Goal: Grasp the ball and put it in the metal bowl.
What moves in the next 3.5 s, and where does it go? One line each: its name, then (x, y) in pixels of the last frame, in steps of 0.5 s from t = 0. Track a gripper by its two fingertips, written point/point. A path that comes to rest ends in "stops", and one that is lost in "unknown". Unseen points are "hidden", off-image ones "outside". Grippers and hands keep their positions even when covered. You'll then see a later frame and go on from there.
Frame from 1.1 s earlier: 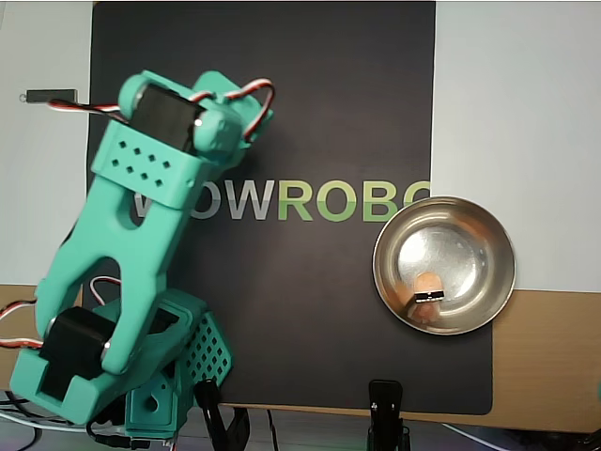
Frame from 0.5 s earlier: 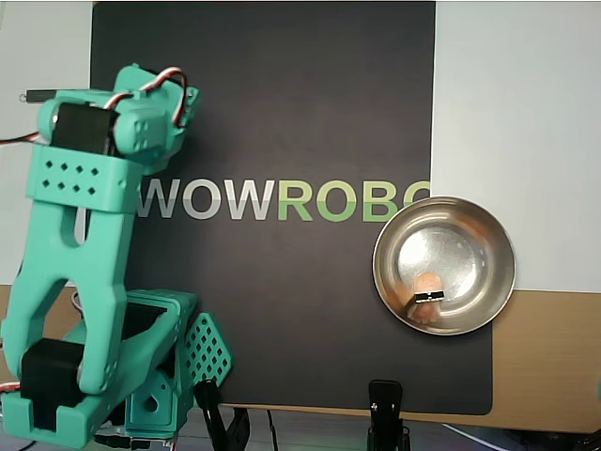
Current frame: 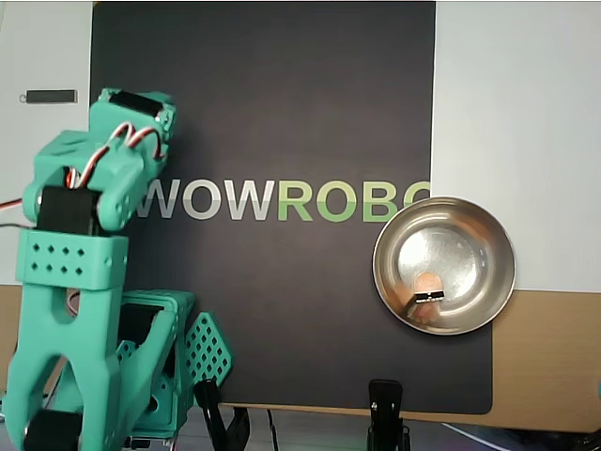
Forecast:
green gripper: (146, 132)/(150, 129) (150, 138)/(153, 128) (153, 144)/(156, 128) (161, 147)/(164, 131) (171, 159)/(173, 145) stops

